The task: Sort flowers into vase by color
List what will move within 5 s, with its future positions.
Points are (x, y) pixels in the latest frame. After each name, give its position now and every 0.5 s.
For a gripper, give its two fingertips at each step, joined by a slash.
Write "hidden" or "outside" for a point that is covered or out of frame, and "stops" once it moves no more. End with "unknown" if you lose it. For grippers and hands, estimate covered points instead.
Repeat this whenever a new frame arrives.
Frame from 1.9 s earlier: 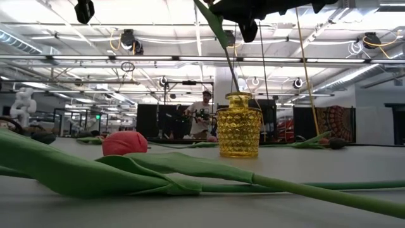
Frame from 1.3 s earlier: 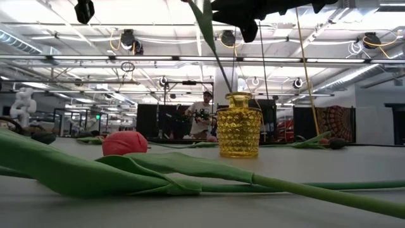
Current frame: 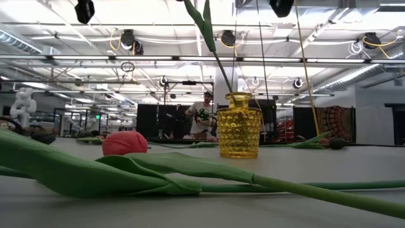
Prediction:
robot's left gripper: outside outside outside outside outside outside outside (119, 36)/(119, 34) (125, 67)/(127, 64) (135, 83)/(139, 79) (135, 112)/(140, 108)

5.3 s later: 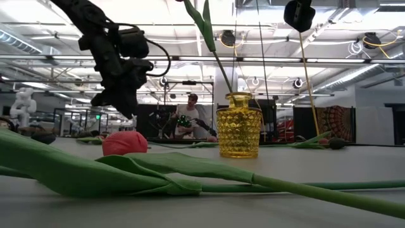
robot's left gripper: (131, 117)/(136, 113) (138, 126)/(143, 121) (144, 137)/(149, 133) (150, 137)/(155, 133) (160, 138)/(165, 134) (159, 138)/(165, 134) (153, 142)/(159, 138) (153, 142)/(158, 138) (151, 143)/(156, 140) (148, 145)/(152, 141) (147, 145)/(152, 142)

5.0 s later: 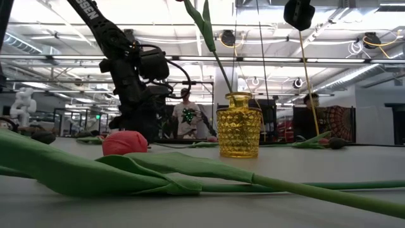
pink tulip with curved stem: (197, 144) (194, 144) (193, 144) (193, 118) (192, 82) (191, 46) (193, 24) (195, 15) (197, 8) (196, 3) (196, 1)
robot's left gripper: (147, 145)/(152, 142) (144, 145)/(144, 145) (144, 145)/(144, 145) (152, 121)/(152, 121) (154, 84)/(154, 84) (153, 47)/(153, 47) (155, 30)/(155, 30) (157, 21)/(157, 21) (157, 17)/(157, 17) (157, 12)/(157, 12) (156, 7)/(156, 7)
robot's right gripper: outside outside outside outside outside (244, 2)/(244, 2) outside outside/(209, 7) outside/(202, 7) outside/(203, 3) outside/(203, 4)

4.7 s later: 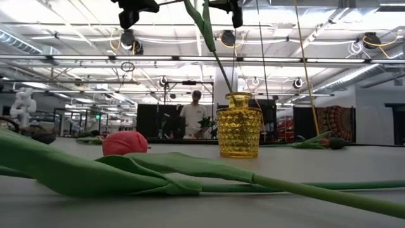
pink tulip with curved stem: (196, 1) (196, 1) (196, 2) (196, 2) (197, 6) (215, 10) (238, 15) (251, 16) (258, 20) (253, 24) (248, 27)
robot's left gripper: (156, 8)/(156, 8) (156, 8)/(156, 8) (156, 10)/(156, 9) (156, 12)/(156, 11) (147, 31)/(149, 25) (124, 51)/(127, 47) stops
robot's right gripper: outside/(203, 4) outside/(202, 3) outside outside outside outside outside outside outside (224, 5)/(224, 5) (222, 12)/(222, 12)

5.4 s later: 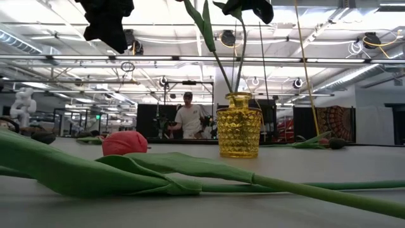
pink tulip with curved stem: (244, 30) (247, 33) (243, 34) (239, 39) (239, 42) (239, 41) (238, 36) (237, 34) (236, 39) (235, 44) (234, 50)
robot's right gripper: (224, 13)/(224, 13) (226, 15)/(226, 15) (223, 17)/(223, 17) (218, 25)/(218, 25) (219, 30)/(219, 30) (218, 27)/(218, 27) (217, 22)/(217, 22) (216, 23)/(216, 23) (213, 34)/(213, 34) stops

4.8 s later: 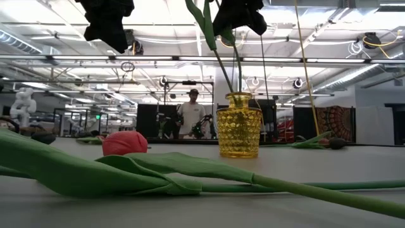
pink tulip with curved stem: (234, 47) (233, 56) (233, 65) (232, 71) stops
robot's left gripper: (123, 52)/(125, 48) (123, 52)/(125, 48) (122, 52)/(125, 48) (123, 52)/(126, 47) (123, 51)/(126, 47) (124, 49)/(125, 47) (124, 48)/(124, 48) (120, 34)/(120, 34) outside outside outside
robot's right gripper: (212, 33)/(213, 34) (210, 30)/(215, 37) (216, 19)/(222, 28) outside/(243, 8) outside/(259, 10) (268, 5)/(269, 6) (270, 7)/(270, 7) (272, 3)/(272, 3) stops

